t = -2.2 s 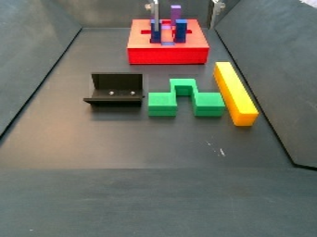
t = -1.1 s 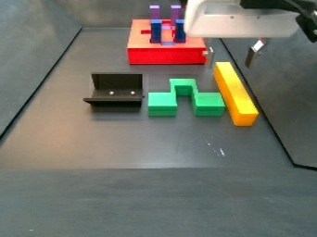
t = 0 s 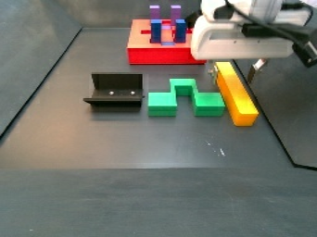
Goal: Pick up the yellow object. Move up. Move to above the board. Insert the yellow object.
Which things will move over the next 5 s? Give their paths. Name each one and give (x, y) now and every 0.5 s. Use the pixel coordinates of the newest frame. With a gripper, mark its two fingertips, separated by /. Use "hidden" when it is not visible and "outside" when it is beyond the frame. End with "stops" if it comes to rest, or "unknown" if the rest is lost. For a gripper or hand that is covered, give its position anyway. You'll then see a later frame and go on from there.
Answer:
yellow rectangular bar: (235, 92) (235, 92) (235, 92) (237, 92) (240, 92) (239, 91) (237, 91) (242, 80) (244, 73) hidden hidden
gripper: (213, 82)/(247, 82) (214, 89)/(248, 88) (216, 92)/(249, 91) (219, 91)/(252, 89) (227, 90)/(242, 89) (229, 91)/(244, 91) (224, 89)/(239, 88) (224, 88)/(239, 87) (234, 51)/(251, 51) outside outside

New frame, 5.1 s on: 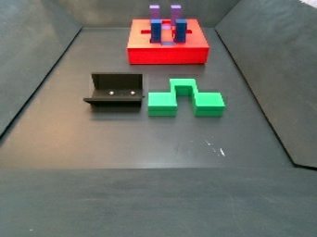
yellow rectangular bar: hidden hidden hidden hidden hidden (168, 1) (166, 3) (167, 7) (168, 8) (168, 8) (165, 7)
gripper: outside outside outside outside outside outside outside (159, 5)/(172, 6) (161, 7)/(173, 7) (159, 5)/(172, 6) (157, 4)/(169, 4)

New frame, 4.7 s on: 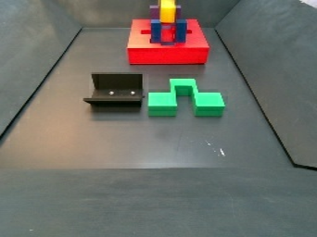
yellow rectangular bar: (167, 7) (165, 7) (165, 9) (168, 10) (169, 10) (167, 15) (166, 17) (167, 23) (168, 26) stops
gripper: (159, 5)/(171, 5) (156, 6)/(168, 6) (157, 7)/(169, 7) (160, 8)/(172, 8) (160, 8)/(172, 9) (160, 16)/(172, 16) (158, 16)/(169, 16) (159, 23)/(171, 22) (160, 25)/(172, 25) stops

